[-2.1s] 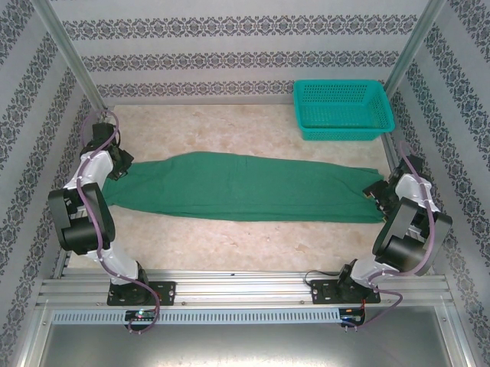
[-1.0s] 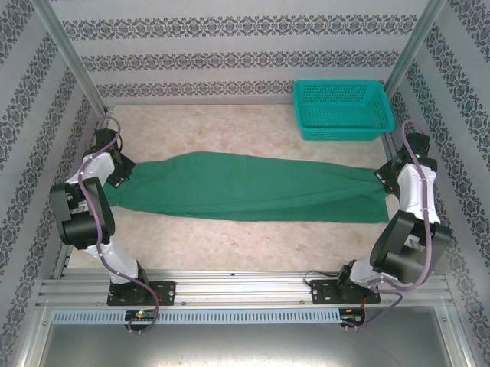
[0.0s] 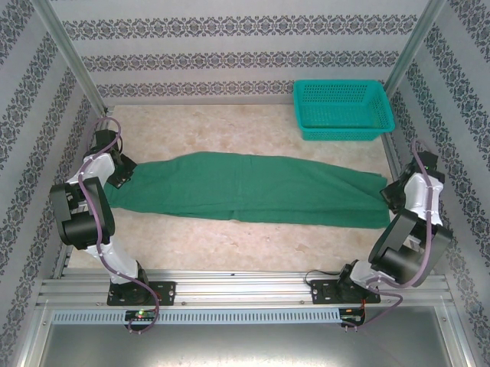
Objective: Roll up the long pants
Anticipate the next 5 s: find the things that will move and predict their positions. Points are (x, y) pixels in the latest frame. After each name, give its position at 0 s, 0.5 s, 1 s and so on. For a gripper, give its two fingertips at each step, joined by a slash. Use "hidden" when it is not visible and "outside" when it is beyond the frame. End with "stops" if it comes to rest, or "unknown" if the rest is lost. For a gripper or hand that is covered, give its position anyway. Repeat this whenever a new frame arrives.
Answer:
robot's left gripper: (127, 176)/(127, 176) (129, 171)/(141, 159) (138, 204)/(151, 192) (137, 204)/(151, 191) (141, 215)/(153, 203) (144, 203)/(144, 202) (138, 188)/(138, 188) (137, 187)/(137, 187) (133, 193)/(134, 193) (132, 201)/(132, 201) (120, 210)/(132, 199)
robot's right gripper: (391, 208)/(392, 209) (390, 201)/(390, 202) (386, 197)/(386, 198) (383, 197)/(384, 197) (381, 197)/(381, 198) (384, 190)/(384, 191) (396, 178)/(396, 179) (404, 161)/(404, 162) (394, 198)/(394, 199) (391, 214)/(392, 214) (393, 209)/(400, 226)

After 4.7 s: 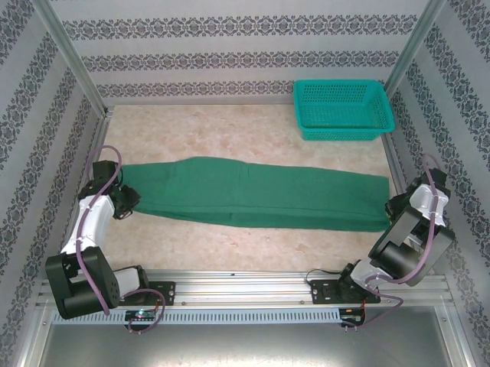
green long pants: (252, 196) (252, 196) (252, 196) (252, 196) (252, 196) (259, 198) (242, 195) (222, 194) (203, 194) stops
robot's left gripper: (129, 206)/(133, 202) (122, 209)/(134, 198) (126, 202)/(137, 191) (128, 199)/(140, 187) (135, 197)/(146, 185) (140, 197)/(151, 186) (142, 192)/(154, 181) (151, 195)/(162, 184) (151, 194)/(162, 183) (156, 193)/(168, 182) (167, 189)/(177, 181)
robot's right gripper: (391, 217)/(393, 222) (394, 209)/(401, 226) (380, 210)/(389, 227) (375, 211)/(385, 228) (371, 219)/(381, 235) (385, 227)/(385, 228) (351, 184)/(352, 184) (235, 175)/(235, 175) (165, 205)/(189, 200) (225, 175)/(250, 179) (228, 178)/(252, 183)

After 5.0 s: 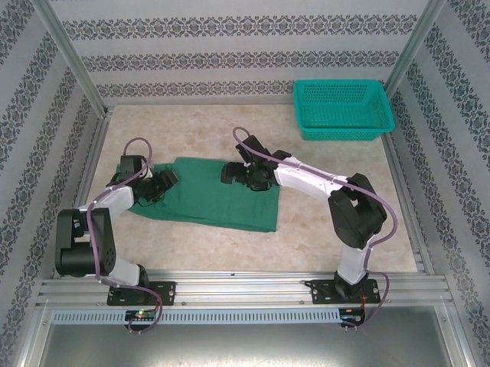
green long pants: (204, 194) (204, 194) (204, 194) (197, 192) (180, 190) (187, 190) (194, 189) (202, 188) (216, 184) (230, 181) (230, 180)
robot's left gripper: (166, 189)/(176, 181) (164, 197)/(175, 190) (170, 198)/(170, 198) (154, 175)/(155, 175) (114, 176)/(115, 175) (105, 179)/(117, 169) (140, 194)/(148, 189) (168, 175)/(174, 172) (223, 147)/(228, 146) (204, 151)/(229, 151) (200, 147)/(226, 146)
robot's right gripper: (227, 178)/(252, 183) (238, 180)/(261, 187) (241, 180)/(264, 187) (251, 175)/(273, 183) (250, 175)/(272, 184) (246, 178)/(268, 187) (235, 188)/(246, 191) (259, 202)/(260, 203) (237, 224)/(237, 224) (233, 220)/(260, 215) (261, 205)/(290, 203)

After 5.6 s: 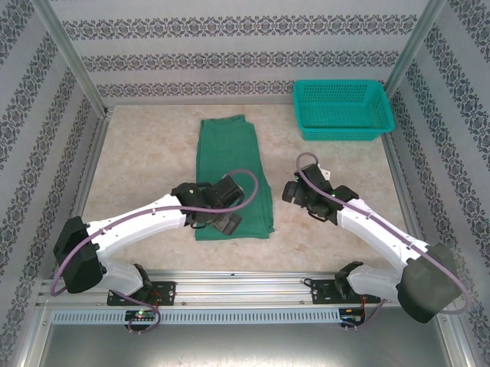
green long pants: (230, 180) (230, 180) (231, 181) (234, 181) (234, 181) (235, 181) (240, 180) stops
robot's left gripper: (210, 206)/(231, 222) (213, 228)/(226, 250) (219, 229)/(224, 236) (242, 229)/(246, 234) (219, 227)/(229, 242) (220, 231)/(221, 233) (243, 230)/(246, 234) (229, 235)/(238, 244) (229, 235)/(237, 247) (230, 237)/(237, 249) (237, 241)/(238, 243)
robot's right gripper: (290, 192)/(317, 201) (290, 190)/(315, 199) (290, 194)/(314, 204) (302, 192)/(325, 204) (302, 195)/(325, 207) (301, 196)/(323, 208) (303, 204)/(325, 215) (302, 204)/(323, 215) (299, 204)/(319, 216) stops

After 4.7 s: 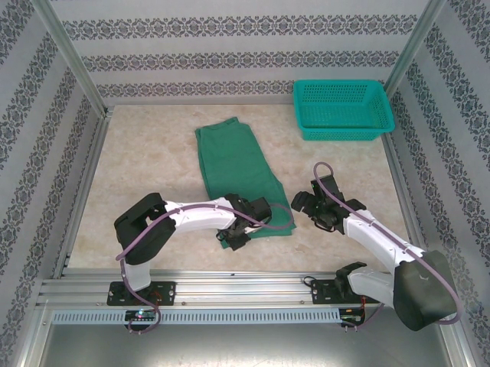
robot's left gripper: (232, 239)/(233, 241) (244, 241)/(245, 242) (239, 225)/(240, 226) (234, 222)/(236, 223) (230, 219)/(233, 220) (228, 219)/(231, 220) (222, 210)/(229, 212) (225, 216)/(232, 221) (227, 221)/(235, 229) (231, 219)/(237, 228) (230, 212)/(237, 221)
robot's right gripper: (298, 204)/(318, 216) (297, 198)/(318, 211) (301, 194)/(316, 203) (291, 198)/(292, 198) (272, 205)/(273, 206) (263, 209)/(264, 209) (263, 211)/(263, 212) (257, 197)/(258, 197) (257, 196)/(263, 197) (272, 188)/(279, 190) (277, 194)/(286, 197)

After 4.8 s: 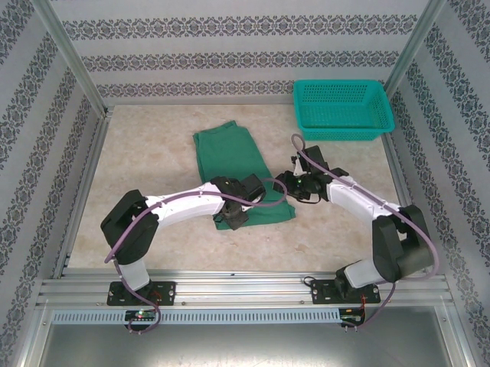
green long pants: (239, 177) (239, 177) (239, 176) (239, 175) (240, 175) (242, 180) (237, 180) (240, 183) (240, 194) (243, 191) (243, 190)
robot's left gripper: (230, 212)/(237, 221) (233, 215)/(240, 227) (230, 214)/(236, 227) (233, 221)/(235, 225) (238, 225)/(238, 225) (243, 215)/(243, 215) (228, 205)/(229, 205) (239, 215)/(239, 215) (241, 238)/(242, 238) (257, 228)/(258, 228) (253, 219)/(253, 219)
robot's right gripper: (275, 187)/(284, 190) (281, 199)/(290, 202) (280, 201)/(289, 205) (278, 202)/(287, 205) (287, 191)/(296, 195) (289, 180)/(298, 184) (286, 179)/(294, 183) (290, 185)/(299, 188) (292, 191)/(301, 195) (283, 202)/(297, 207) (283, 207)/(285, 207)

